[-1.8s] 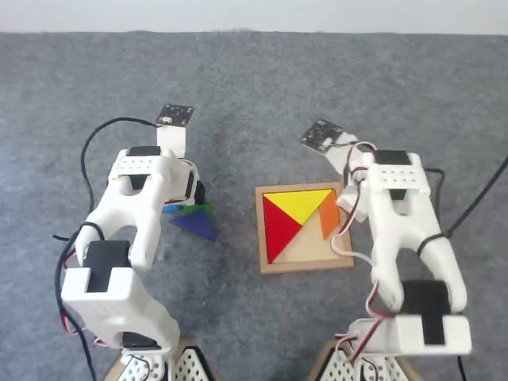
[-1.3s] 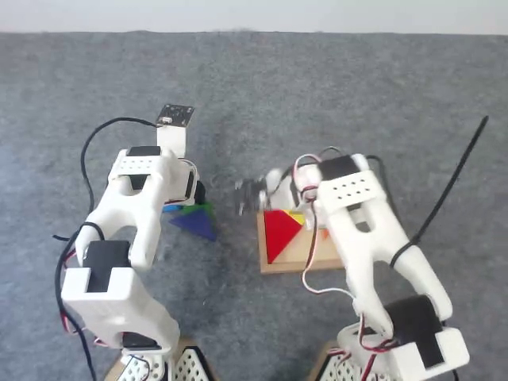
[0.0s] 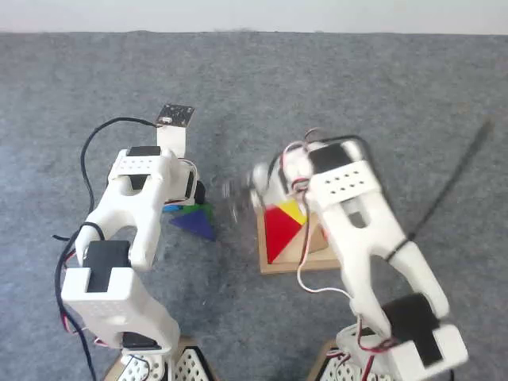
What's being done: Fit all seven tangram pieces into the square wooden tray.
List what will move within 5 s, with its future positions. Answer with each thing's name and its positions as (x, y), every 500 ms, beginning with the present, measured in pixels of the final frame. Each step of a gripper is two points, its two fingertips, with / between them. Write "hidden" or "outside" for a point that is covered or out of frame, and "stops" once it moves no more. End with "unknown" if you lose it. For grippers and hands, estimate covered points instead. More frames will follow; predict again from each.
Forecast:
square wooden tray: (304, 228) (304, 228) (304, 228) (301, 223) (297, 219) (295, 216) (294, 214) (294, 214) (294, 214) (294, 217) (294, 221)
large red triangle: (279, 229) (279, 229) (279, 229) (276, 223) (273, 217) (272, 212) (271, 209) (271, 209) (271, 209) (271, 213) (271, 218)
large yellow triangle: (299, 203) (299, 203) (299, 203) (298, 199) (297, 195) (296, 191) (296, 189) (296, 189) (296, 189) (296, 192) (297, 197)
orange parallelogram: (329, 214) (329, 214) (329, 214) hidden hidden hidden hidden hidden (323, 206) (324, 208) (324, 213)
small tan triangle: (317, 239) hidden hidden hidden hidden hidden hidden hidden hidden (295, 244) (295, 246)
right gripper: (317, 244)/(321, 225) (319, 252)/(326, 233) (321, 259)/(332, 242) (310, 249)/(321, 233) (299, 240)/(310, 224) (299, 231)/(311, 215) (304, 224)/(317, 210) (298, 234)/(311, 219) (291, 245)/(303, 230) (298, 245)/(312, 231) (304, 249)/(318, 234)

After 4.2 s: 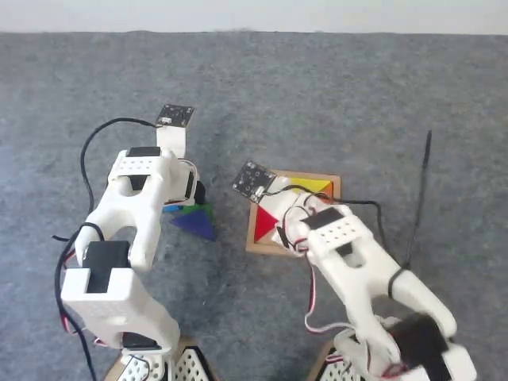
large red triangle: (271, 209) (271, 216) stops
small tan triangle: hidden (295, 244) (295, 247) (295, 247) hidden (294, 242) (297, 237) hidden hidden hidden (308, 217)
right gripper: (291, 243)/(304, 228) (303, 247)/(317, 233) (305, 250)/(318, 236) (310, 261)/(323, 247) (295, 260)/(308, 245) (302, 249)/(316, 236) (303, 256)/(316, 242) (292, 262)/(305, 248) (299, 254)/(313, 240) (305, 245)/(319, 232) (311, 239)/(326, 227)

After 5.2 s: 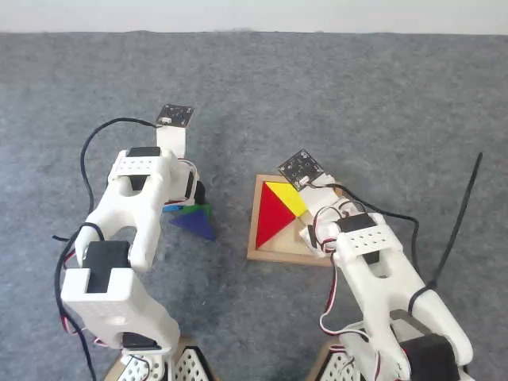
dark blue triangle: (196, 224) (196, 224) (196, 224) (196, 224) (196, 224) (196, 224) (197, 227) (197, 227) (198, 233) (201, 257) (201, 257)
left gripper: (165, 198)/(200, 202) (165, 198)/(200, 202) (165, 198)/(200, 202) (165, 198)/(200, 202) (165, 198)/(200, 202) (164, 199)/(198, 203) (158, 202)/(190, 212) (162, 209)/(195, 218) (160, 208)/(192, 212) (165, 229)/(196, 236) (179, 229)/(211, 237)
right gripper: (314, 237)/(329, 225) (308, 241)/(322, 229) (300, 244)/(313, 230) (296, 241)/(310, 227) (314, 221)/(328, 208) (334, 218)/(350, 208) (367, 238)/(386, 231) stops

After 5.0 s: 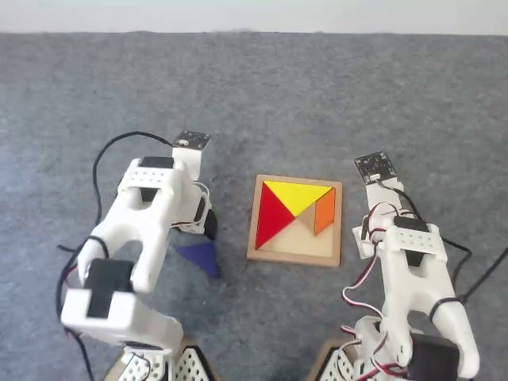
green square: (200, 220) (200, 217) (205, 217) (210, 219) (213, 220) (217, 218) (217, 215) (214, 213) (214, 214) (214, 211) (211, 204)
left gripper: (179, 229)/(211, 237) (182, 224)/(214, 232) (190, 215)/(217, 221) (195, 217)/(222, 224) (198, 218)/(228, 228) (202, 216)/(232, 227) (201, 209)/(229, 219) (196, 207)/(226, 217) (199, 212)/(232, 227) (200, 208)/(231, 222) (222, 211)/(249, 225)

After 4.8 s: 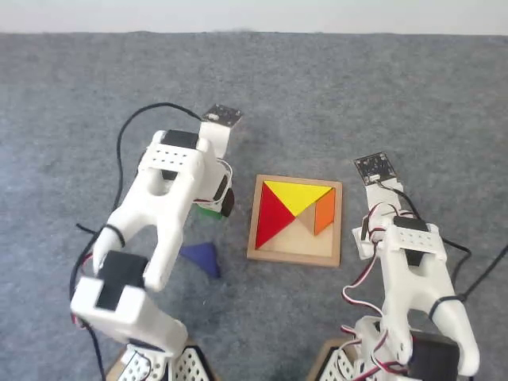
green square: (211, 204) hidden hidden hidden hidden (296, 236) stops
left gripper: (198, 202)/(226, 214) (254, 223)/(279, 240) (284, 236)/(306, 256) (272, 221)/(296, 238) (218, 194)/(246, 207) (182, 181)/(213, 192) (175, 189)/(204, 203) (167, 196)/(195, 214) (163, 202)/(190, 221) (163, 203)/(192, 220) (161, 200)/(185, 214)

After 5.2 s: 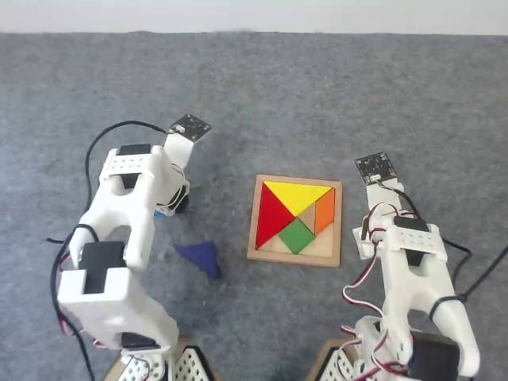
left gripper: (161, 199)/(181, 211) (139, 189)/(158, 199) (164, 205)/(184, 213) (174, 212)/(194, 220) (174, 216)/(194, 224) (174, 233)/(194, 240) (174, 252)/(194, 258) (182, 253)/(219, 259) (193, 247)/(226, 256) (191, 234)/(215, 243) (188, 225)/(207, 233)

